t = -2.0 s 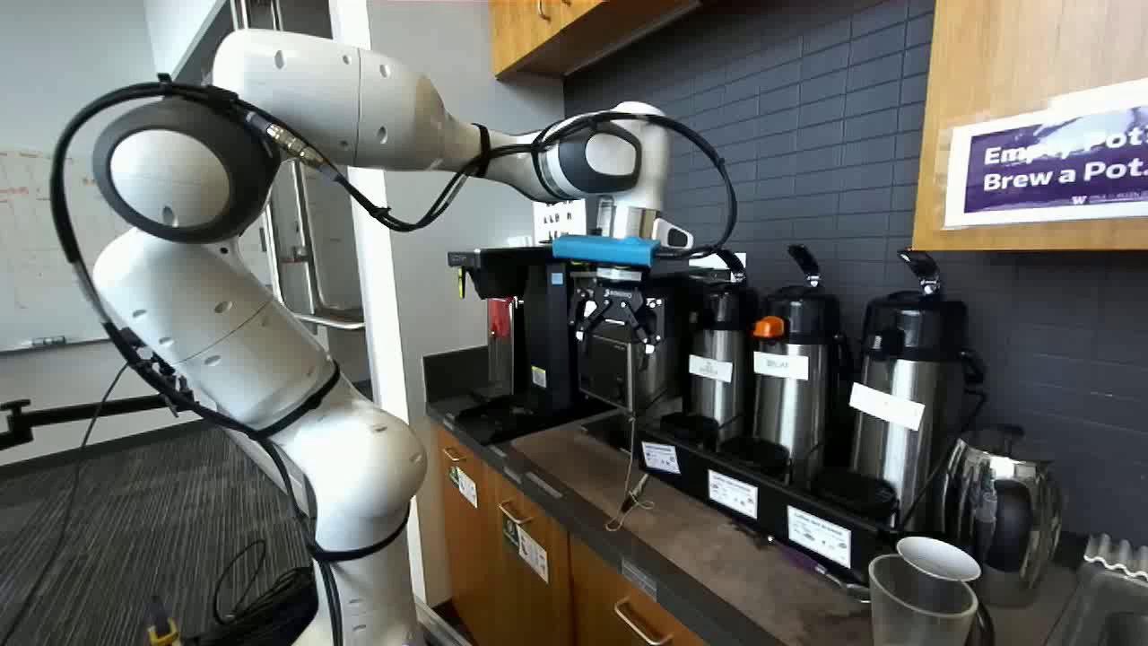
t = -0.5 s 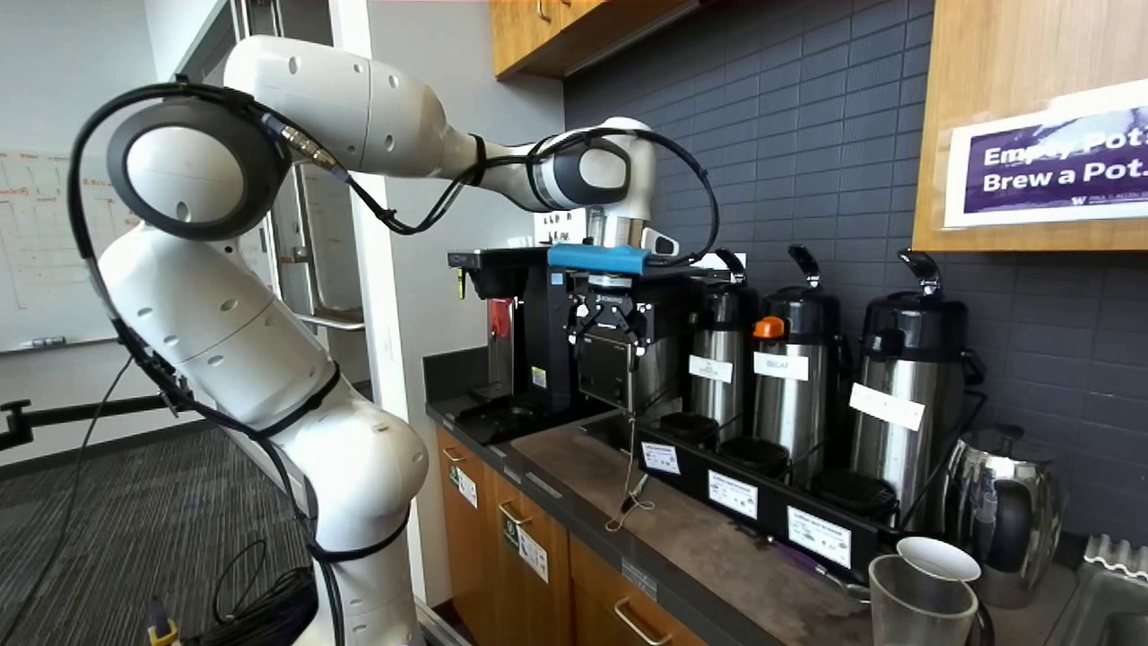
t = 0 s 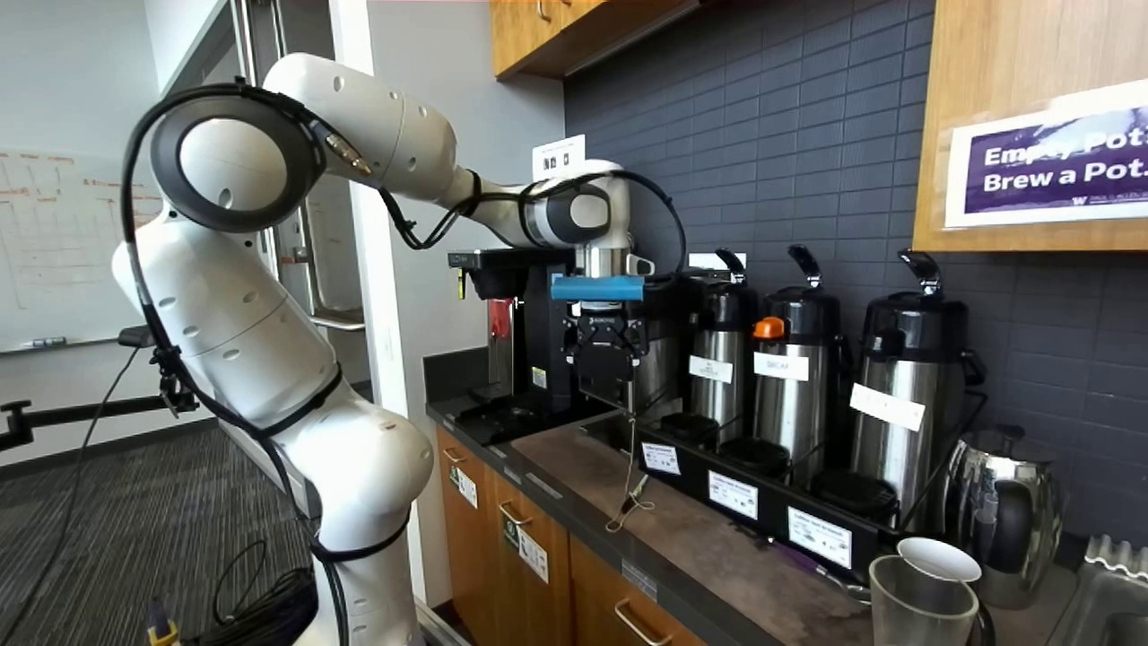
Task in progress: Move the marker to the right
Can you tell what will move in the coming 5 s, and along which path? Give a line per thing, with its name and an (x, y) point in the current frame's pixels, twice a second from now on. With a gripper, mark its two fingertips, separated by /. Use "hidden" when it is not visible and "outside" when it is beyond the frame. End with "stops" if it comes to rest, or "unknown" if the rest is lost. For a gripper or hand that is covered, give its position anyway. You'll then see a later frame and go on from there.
gripper: (629, 379)/(580, 376) (646, 400)/(598, 402) (658, 420)/(610, 423) (664, 445)/(618, 445) (668, 470)/(623, 469) (668, 484)/(624, 480) (660, 484)/(617, 478) (653, 493)/(614, 486) (647, 493)/(631, 490) (639, 491)/(633, 490) (632, 472)/(626, 471)

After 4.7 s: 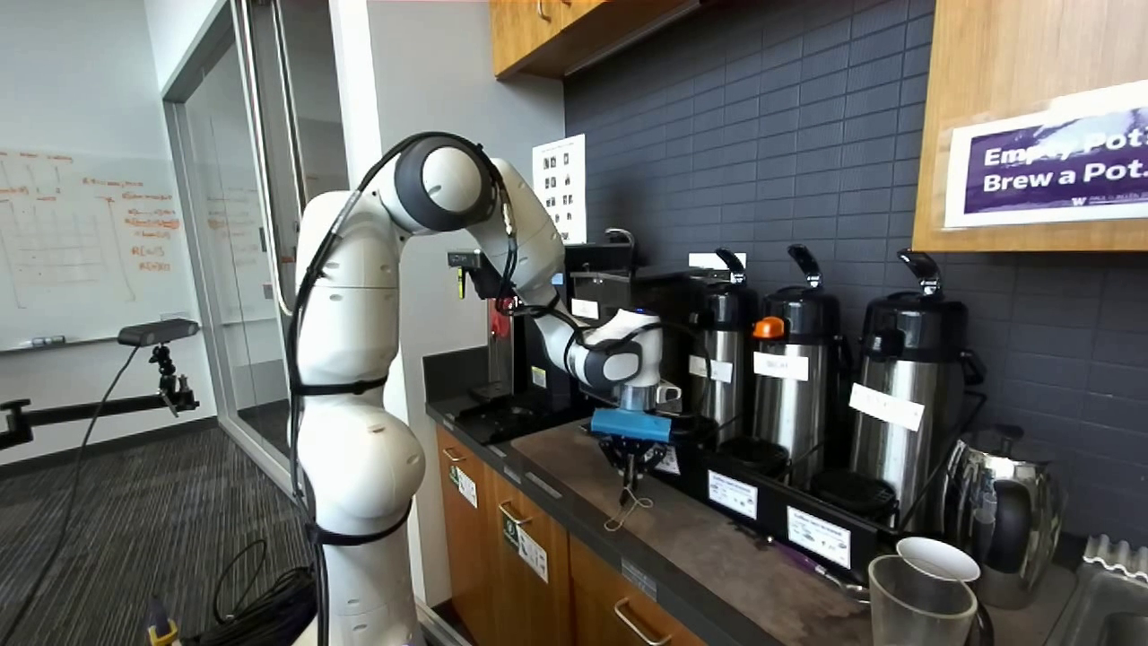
marker with attached string: (630, 488) (623, 468) (617, 448) (612, 429) (624, 434) (636, 440) (656, 447) (686, 470) (705, 497) (712, 520) (716, 532)
gripper: (635, 486)/(629, 485) (632, 462)/(625, 462) (630, 441)/(623, 441) (614, 432)/(608, 432) (615, 435)/(609, 435) (633, 438)/(627, 439) (657, 447)/(651, 448) (684, 465)/(679, 467) (702, 493)/(697, 496) (710, 512)/(705, 515) (719, 545)/(714, 548)

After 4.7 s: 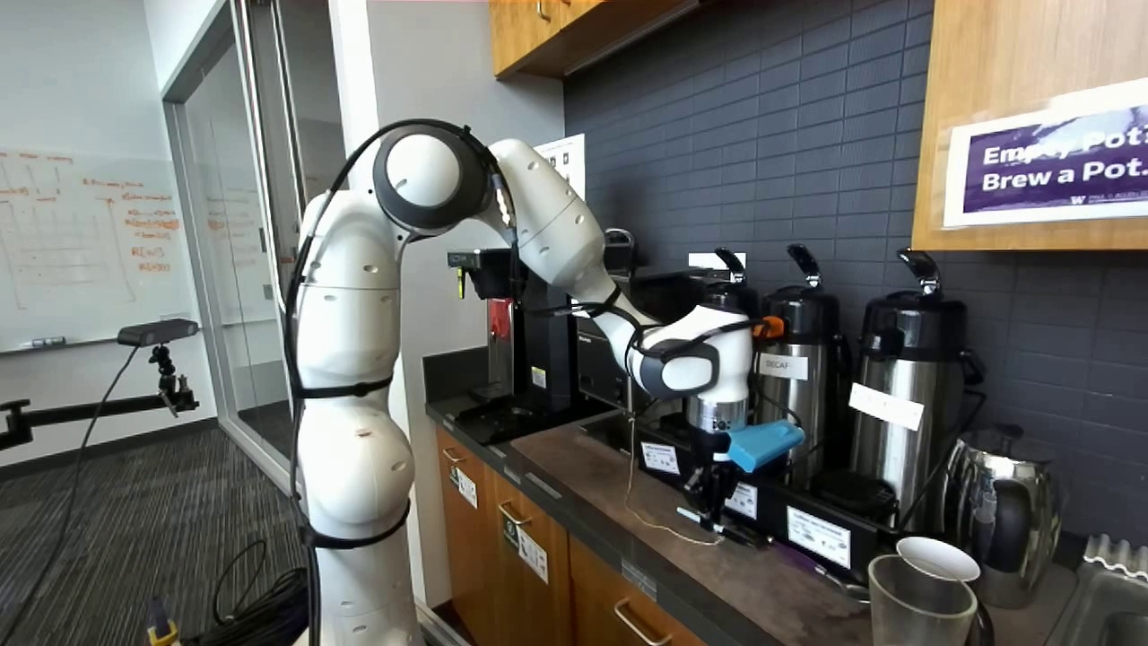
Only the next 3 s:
gripper: (714, 523)/(709, 527) (722, 545)/(715, 549) (723, 504)/(698, 518) (681, 442)/(640, 450) (641, 425)/(593, 422) (624, 439)/(576, 425) (600, 436)/(554, 413)

